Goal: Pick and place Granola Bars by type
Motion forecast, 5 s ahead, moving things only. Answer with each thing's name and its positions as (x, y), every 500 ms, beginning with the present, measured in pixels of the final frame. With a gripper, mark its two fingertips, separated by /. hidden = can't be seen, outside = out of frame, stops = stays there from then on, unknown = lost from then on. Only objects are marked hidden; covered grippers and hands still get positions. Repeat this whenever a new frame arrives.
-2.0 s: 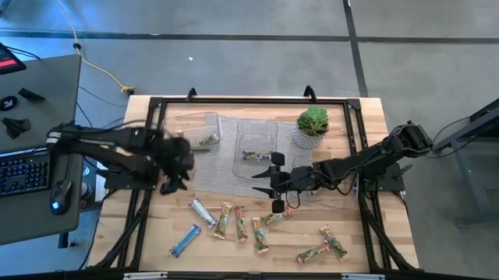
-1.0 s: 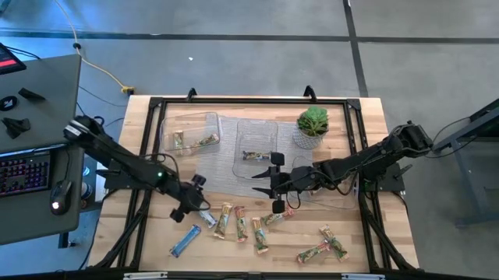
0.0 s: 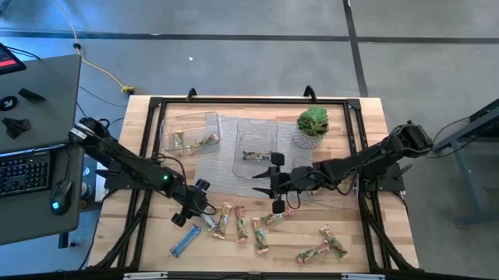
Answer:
white and blue granola bar: (203, 212) (204, 214) (217, 195) (232, 171) (248, 148) (252, 136) (252, 140) stops
robot's left gripper: (206, 208)/(200, 216) (205, 207)/(200, 215) (209, 210)/(207, 216) (228, 184)/(226, 189) (251, 144)/(251, 149) (251, 135)/(252, 139) (250, 137)/(251, 142) (252, 133)/(253, 141) (215, 142)/(218, 149) (176, 177)/(182, 184) (180, 219)/(185, 225)
robot's right gripper: (252, 187)/(252, 179) (253, 187)/(252, 179) (253, 187)/(252, 179) (253, 189)/(253, 181) (261, 208)/(260, 199) (262, 208)/(261, 199) (262, 207)/(261, 199) (262, 206)/(260, 197) (258, 199)/(258, 191) stops

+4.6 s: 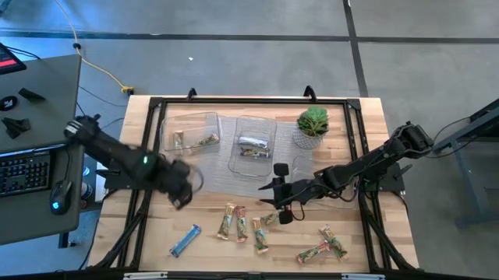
blue granola bar: (185, 240) (185, 240) (185, 241) (187, 242) (187, 247) (187, 246) (196, 235) (222, 191) (246, 158) (252, 156) (252, 159)
robot's left gripper: (174, 187)/(180, 194) (182, 223)/(187, 229) (189, 233)/(194, 239) (192, 234)/(195, 241) (190, 238)/(191, 247) (192, 240)/(192, 247) (198, 240)/(198, 242) (228, 186)/(228, 188) (251, 141)/(251, 144) (254, 155)/(254, 157) (255, 157)/(255, 160)

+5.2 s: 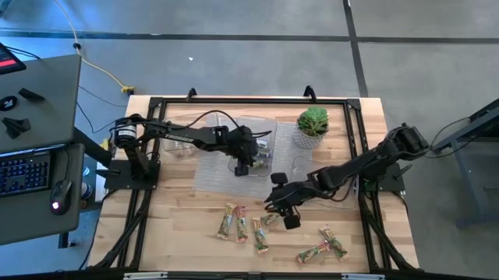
green and red granola bar: (278, 216) (278, 216) (278, 216) hidden hidden (282, 220) (282, 216) hidden hidden (305, 189) (304, 189)
robot's left gripper: (255, 155)/(255, 161) (256, 151)/(257, 158) (252, 147)/(253, 154) (250, 147)/(251, 154) (250, 147)/(250, 154) (250, 147)/(250, 155) (249, 148)/(249, 155) (235, 151)/(235, 158) (236, 154)/(236, 161) (235, 155)/(235, 162) (220, 154)/(220, 162)
robot's right gripper: (266, 211)/(264, 203) (267, 218)/(266, 210) (270, 221)/(268, 213) (272, 226)/(269, 219) (279, 229)/(275, 223) (277, 226)/(273, 220) (268, 224)/(267, 222) (295, 192)/(295, 189) (306, 182)/(307, 179) (293, 180)/(294, 174) (271, 204)/(269, 196)

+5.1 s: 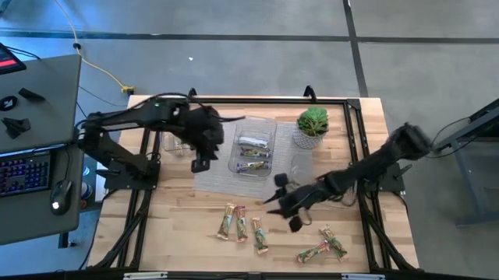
green and yellow granola bar: (260, 235) (260, 235) (259, 235) (255, 235) (253, 234) (251, 233) (250, 233) (248, 233) (250, 235) (252, 239) (252, 240)
robot's left gripper: (217, 151)/(217, 159) (209, 151)/(209, 159) (207, 161)/(206, 170) (207, 162)/(206, 171) (207, 162)/(206, 171) (199, 163)/(200, 171) stops
robot's right gripper: (266, 211)/(264, 204) (261, 232)/(256, 227) (262, 234)/(257, 230) (255, 233)/(254, 232) (250, 229)/(250, 229) (249, 224)/(248, 224) (254, 228)/(250, 223) (252, 226)/(247, 221) (256, 230)/(253, 224) (260, 235)/(259, 228) (257, 242)/(253, 236)

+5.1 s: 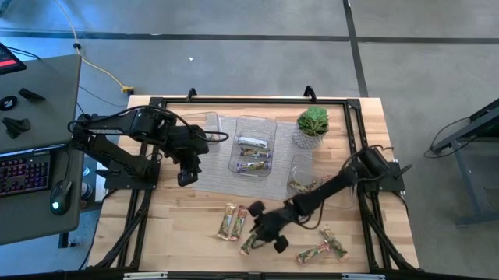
green and red granola bar: (302, 189) (302, 189) (302, 189) (302, 189) (302, 189) (301, 190) hidden (298, 202) stops
green and yellow granola bar: (252, 240) (252, 240) (252, 240) (252, 240) (252, 240) (252, 240) (251, 247) (251, 245) (249, 243) (236, 205) (211, 131)
clear plastic container: (321, 181) (321, 181) (321, 181) (321, 181) (321, 182) (321, 182) (318, 211) stops
green and red granola bar: (320, 184) (320, 184) (320, 184) (320, 184) (320, 184) hidden (318, 219) (315, 224) stops
green and red granola bar: (313, 252) (313, 252) (313, 252) (313, 252) (313, 252) (313, 252) (305, 264) (302, 270) stops
robot's left gripper: (199, 164)/(200, 171) (199, 164)/(200, 172) (199, 163)/(200, 171) (199, 163)/(200, 171) (199, 163)/(201, 171) (200, 163)/(201, 171) (200, 163)/(201, 171) (200, 163)/(200, 171) (199, 163)/(200, 171) (199, 163)/(200, 171) (184, 131)/(187, 139)
robot's right gripper: (255, 240)/(251, 234) (256, 239)/(252, 233) (252, 237)/(247, 230) (257, 242)/(251, 234) (257, 240)/(248, 228) (262, 235)/(254, 224) (259, 244)/(250, 234) (257, 240)/(250, 232) (255, 238)/(251, 233) (245, 200)/(243, 194) (220, 135)/(221, 128)

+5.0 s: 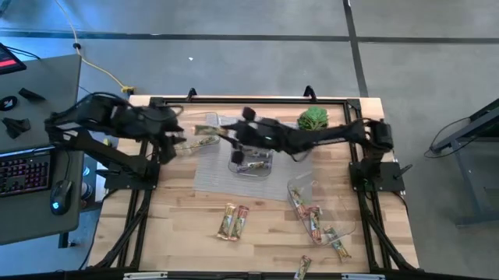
green and yellow granola bar: (211, 131) (200, 129) (199, 134) (198, 135) (196, 135) (205, 135) stops
robot's right gripper: (220, 135)/(221, 128) (207, 131)/(209, 125) (208, 134)/(209, 129) (202, 133)/(203, 128) (203, 136)/(204, 130) (212, 136)/(214, 129) (208, 133)/(209, 123) (241, 159)/(242, 153) (284, 230)/(285, 229) (321, 264)/(321, 264) (330, 239)/(330, 239)

